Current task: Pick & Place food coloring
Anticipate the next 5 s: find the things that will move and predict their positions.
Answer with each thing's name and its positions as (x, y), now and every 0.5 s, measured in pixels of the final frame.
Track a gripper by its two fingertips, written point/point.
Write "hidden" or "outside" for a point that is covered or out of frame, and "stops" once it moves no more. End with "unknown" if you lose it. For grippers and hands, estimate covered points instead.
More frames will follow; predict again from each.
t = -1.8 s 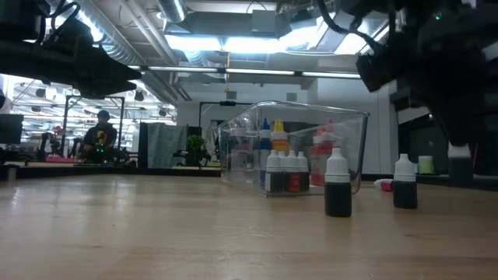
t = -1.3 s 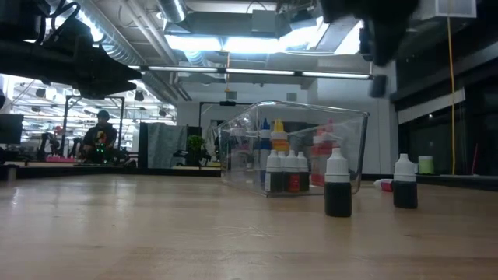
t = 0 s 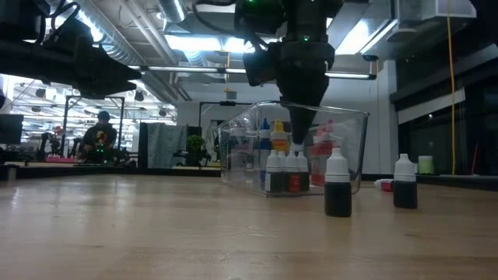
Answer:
small dark bottle with white cap: (296, 155) (301, 168) stops
small dark bottle with white cap: (405, 182) (405, 182) (405, 182) (405, 182) (405, 182) (405, 182) (405, 182) (405, 182) (403, 182) (398, 155) (354, 109)
robot's right gripper: (297, 144)/(297, 145) (303, 160)/(302, 161) (301, 159)/(300, 161) (296, 99)/(297, 105) (332, 39)/(353, 66) (383, 72)/(410, 88) (396, 149)/(427, 161) (392, 174)/(417, 184) (394, 175)/(410, 182) (400, 157)/(404, 160) (351, 76)/(354, 80)

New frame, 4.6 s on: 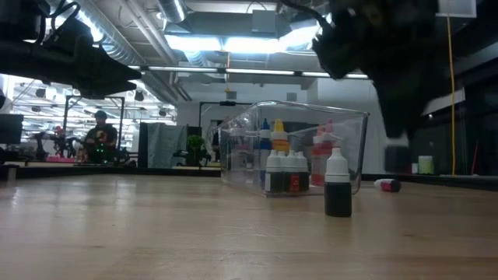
small dark bottle with white cap: (397, 148) (344, 99) (314, 102) (308, 137) (312, 155) (314, 166) (313, 171) stops
robot's right gripper: (394, 140)/(398, 143) (340, 70)/(343, 73) (312, 101)/(314, 103) (309, 135)/(309, 136) (318, 155)/(318, 156) (314, 165)/(314, 166) (309, 157)/(309, 160) (296, 104)/(306, 112) (289, 26)/(335, 58) (287, 39)/(345, 83) (304, 146)/(361, 175)

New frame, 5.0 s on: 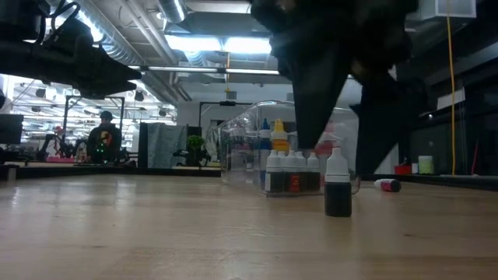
small dark bottle with white cap: (338, 184) (338, 184) (338, 184) (338, 184) (336, 184) (350, 148) (317, 60) (278, 93) (280, 139) (282, 165) hidden
robot's right gripper: (304, 146)/(361, 175) (314, 170)/(358, 192) (308, 170)/(337, 186) (315, 172)/(339, 186) (323, 176)/(337, 184) (340, 142)/(347, 147) (313, 56)/(317, 61) (275, 89)/(279, 91) (281, 142)/(284, 144) (276, 164)/(279, 165) (276, 172)/(278, 172)

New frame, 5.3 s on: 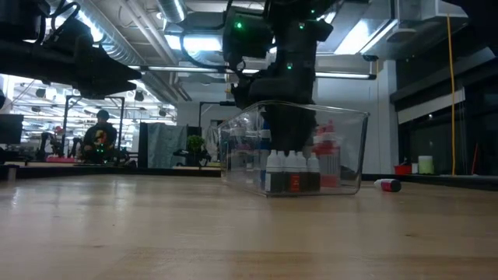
orange food coloring bottle: (320, 156) (320, 156) (320, 156) (320, 156) (320, 156) (320, 156) (321, 156) (325, 149) (321, 130) (302, 107) (282, 98)
robot's right gripper: (280, 172)/(285, 172) (269, 145)/(277, 148) (281, 97)/(292, 104) (323, 80)/(335, 86) (314, 103)/(331, 107) (308, 138)/(327, 139) (309, 145)/(325, 146) (324, 146)/(332, 145) (324, 108)/(331, 108) (305, 64)/(311, 67) (282, 76)/(287, 80)

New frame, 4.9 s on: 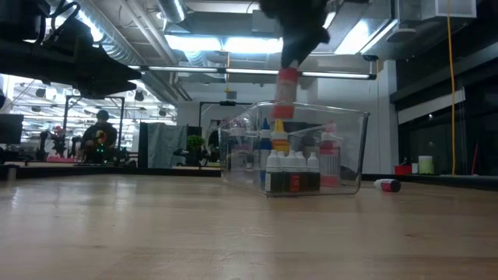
orange food coloring bottle: (286, 89) (266, 134) (255, 151) stops
red food coloring bottle: (330, 156) (330, 156) (330, 156) (330, 156) (330, 156) (330, 156) (330, 156) (330, 156) (331, 156) (328, 126) (312, 79)
robot's right gripper: (287, 68)/(292, 72) (264, 114)/(269, 115) (251, 134)/(257, 134) (252, 112)/(263, 115) (287, 79)/(310, 86) (318, 113)/(341, 116) (317, 132)/(340, 136) (316, 140)/(339, 144) (322, 141)/(336, 144) (325, 111)/(332, 112) (304, 59)/(311, 62)

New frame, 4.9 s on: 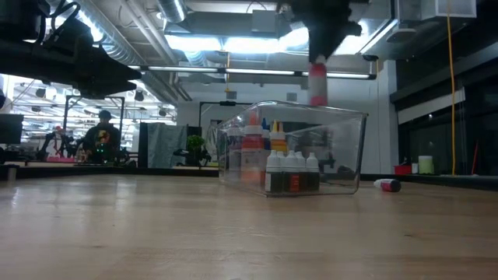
red food coloring bottle: (317, 76) (289, 91) (282, 123) (278, 148) (274, 152) stops
robot's right gripper: (314, 66)/(321, 68) (284, 72)/(290, 75) (277, 111)/(283, 113) (270, 131)/(277, 132) (266, 132)/(278, 135) (273, 100)/(286, 106) (302, 115)/(316, 117) (310, 149)/(321, 148) (321, 176)/(331, 175) (317, 185)/(327, 184) (321, 186)/(326, 185)

